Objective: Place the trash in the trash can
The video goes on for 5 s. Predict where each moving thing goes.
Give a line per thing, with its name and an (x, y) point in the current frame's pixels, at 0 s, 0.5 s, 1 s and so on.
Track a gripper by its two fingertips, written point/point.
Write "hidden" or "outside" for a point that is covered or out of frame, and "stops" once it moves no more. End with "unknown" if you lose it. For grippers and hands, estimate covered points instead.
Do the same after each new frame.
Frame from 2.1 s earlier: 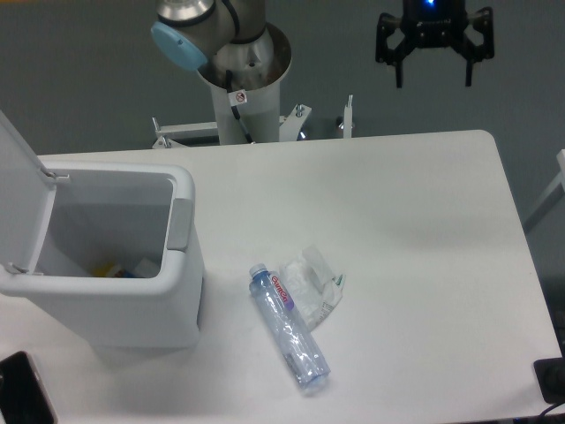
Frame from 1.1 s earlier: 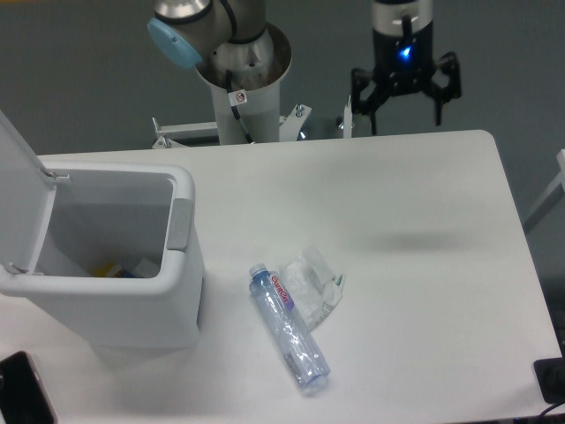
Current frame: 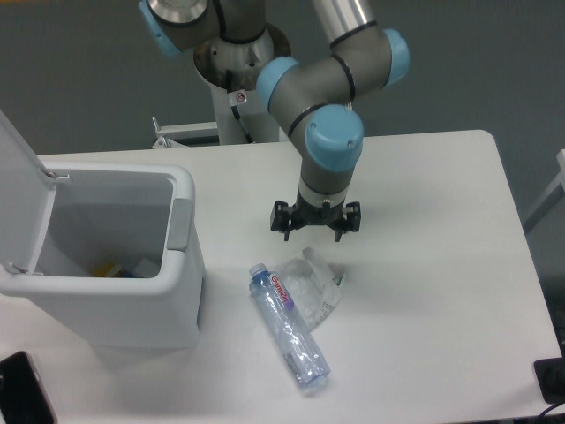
crumpled white plastic wrapper: (312, 286) (312, 286) (314, 288) (362, 283) (395, 267) (314, 231) (56, 227) (51, 234) (144, 261) stops
gripper: (333, 235)/(286, 234) (335, 253)/(290, 254) (321, 255)/(320, 255) (363, 249)/(363, 249) (418, 224)/(418, 224) (385, 188)/(385, 188) (96, 175)/(96, 175) (92, 189)/(92, 189) (127, 193)/(66, 166) (202, 185)/(129, 169) (336, 254)/(277, 259)

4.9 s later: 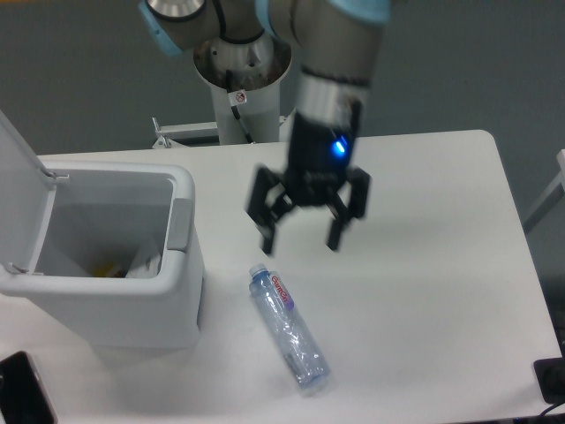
clear plastic water bottle: (289, 329) (289, 329) (289, 329) (289, 329) (289, 329) (298, 321) (304, 316) (331, 322) (322, 311) (215, 249) (80, 253)
gripper: (307, 227)/(245, 225) (361, 313)/(309, 325) (335, 352)/(287, 363) (337, 354)/(291, 368) (333, 356)/(287, 371) (324, 359)/(297, 368) (328, 359)/(299, 368) (369, 360)/(334, 371) (373, 362)/(324, 370) (266, 283)/(205, 277) (79, 291)/(23, 276)

